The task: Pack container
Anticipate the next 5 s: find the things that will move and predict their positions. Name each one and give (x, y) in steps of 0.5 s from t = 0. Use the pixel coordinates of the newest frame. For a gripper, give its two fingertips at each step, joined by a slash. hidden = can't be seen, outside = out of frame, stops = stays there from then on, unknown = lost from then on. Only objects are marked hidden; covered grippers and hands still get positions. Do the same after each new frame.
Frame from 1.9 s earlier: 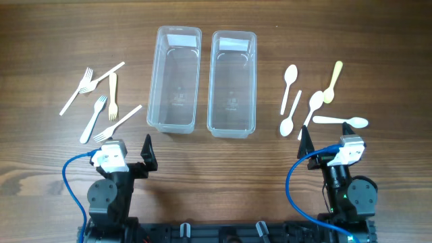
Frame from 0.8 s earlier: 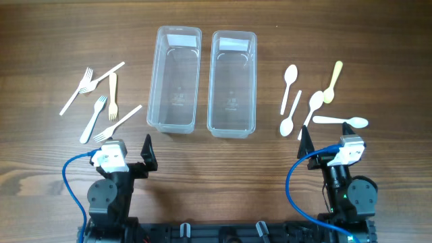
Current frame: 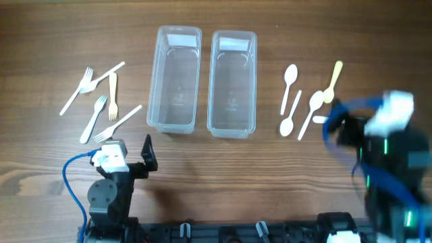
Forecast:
white plastic spoon: (311, 113) (311, 113) (311, 114) (302, 111) (280, 103) (258, 96) (245, 91) stops
white plastic spoon: (290, 115) (290, 115) (290, 115) (290, 115) (290, 115) (290, 115) (290, 115) (290, 115) (291, 116) (292, 117) (296, 126)
right gripper: (336, 101)/(381, 103) (304, 100)/(331, 107) (305, 105)/(323, 110) (294, 106)/(310, 110) (266, 100)/(290, 102) (237, 94)/(269, 94) (252, 91)/(285, 94) (291, 98)/(318, 108) (282, 109)/(302, 117) (289, 113)/(296, 115) (293, 121)/(300, 122)

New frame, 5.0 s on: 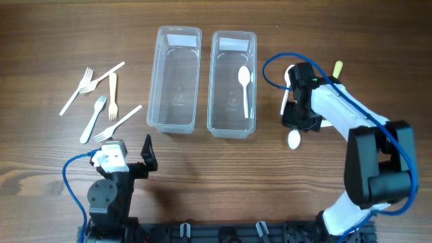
white plastic spoon: (296, 126) (268, 117) (240, 107) (236, 106) stops
white plastic spoon: (288, 87) hidden hidden (288, 87) (288, 88) (290, 79) (294, 63) (263, 78) (239, 93) stops
right gripper: (293, 121)/(300, 122) (273, 103)/(294, 105) (252, 86)/(288, 89) (275, 77)/(304, 85) (281, 87)/(296, 90) (286, 83)/(295, 85) (290, 71)/(297, 72) (256, 78)/(268, 78) (275, 85)/(294, 92) (325, 98)/(340, 123) (345, 112)/(351, 146)

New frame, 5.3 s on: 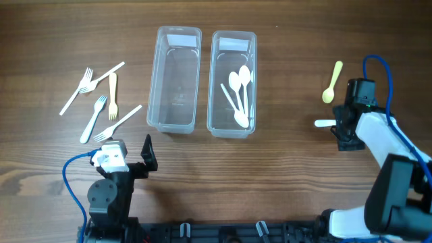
wide-handled white spoon: (343, 122) (346, 125) (360, 122) (305, 108) (259, 97) (242, 98) (219, 102) stops
right gripper: (341, 111)/(346, 140) (343, 122)/(344, 130) (346, 123)/(349, 130) (297, 115)/(302, 118) (255, 108)/(262, 108) (243, 103)/(255, 104) (244, 91)/(274, 92) (322, 99)/(347, 105) (324, 94)/(348, 102) (326, 89)/(349, 99) (326, 88)/(350, 98)

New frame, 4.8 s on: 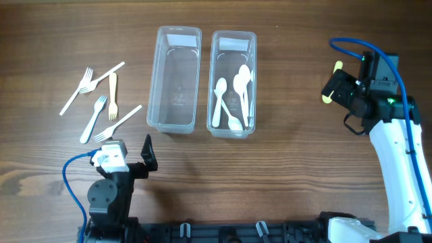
yellow plastic spoon: (333, 83) (333, 83) (333, 83) (336, 84) (333, 62) (274, 59) (246, 92) (234, 105) stops
right gripper: (327, 86)/(350, 97) (326, 90)/(350, 100) (317, 76)/(343, 86) (328, 83)/(341, 87) (326, 70)/(334, 72) (283, 70)/(294, 73) (320, 70)/(350, 79) (334, 70)/(373, 81) (300, 76)/(334, 78) (286, 81)/(320, 84) (286, 80)/(320, 83)

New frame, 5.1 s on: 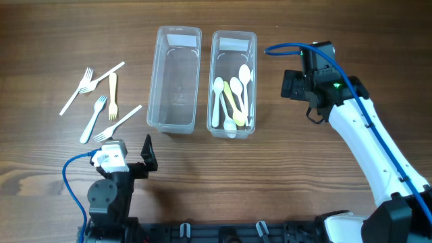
white plastic fork: (117, 125) (117, 125) (117, 125) (117, 125) (117, 125) (117, 125) (117, 125) (117, 125) (117, 125) (119, 127) (107, 125)
left gripper: (108, 137)/(149, 134) (108, 137)/(149, 134) (108, 137)/(149, 134) (108, 137)/(149, 134) (108, 137)/(149, 134) (98, 133)/(147, 131) (97, 101)/(140, 100) (102, 106)/(133, 109) (107, 122)/(127, 131) (114, 126)/(121, 132) (104, 123)/(107, 128)
right gripper: (286, 80)/(320, 83) (322, 116)/(361, 116) (329, 113)/(378, 120) (307, 117)/(349, 122) (303, 118)/(343, 122) stops

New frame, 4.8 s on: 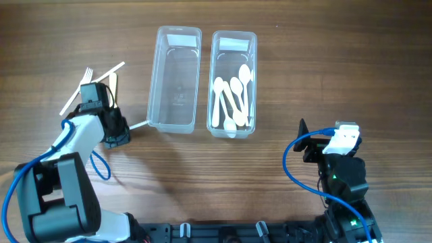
white plastic fork: (121, 130) (86, 117) (99, 82) (164, 77) (169, 94) (171, 101) (171, 101) (171, 101) (171, 101) (171, 101) (169, 82)
yellow plastic fork: (113, 97) (113, 97) (113, 97) hidden (113, 97) (113, 97) hidden hidden hidden (147, 71) (164, 94)
left gripper: (117, 128)/(121, 134) (84, 115)/(86, 120) (99, 81)/(103, 83) (161, 78)/(167, 79) (107, 81)/(128, 80) (95, 85)/(119, 78) (101, 90)/(129, 83) (106, 90)/(128, 85) (111, 86)/(120, 84) (138, 76)/(144, 76) (146, 79)/(170, 77)

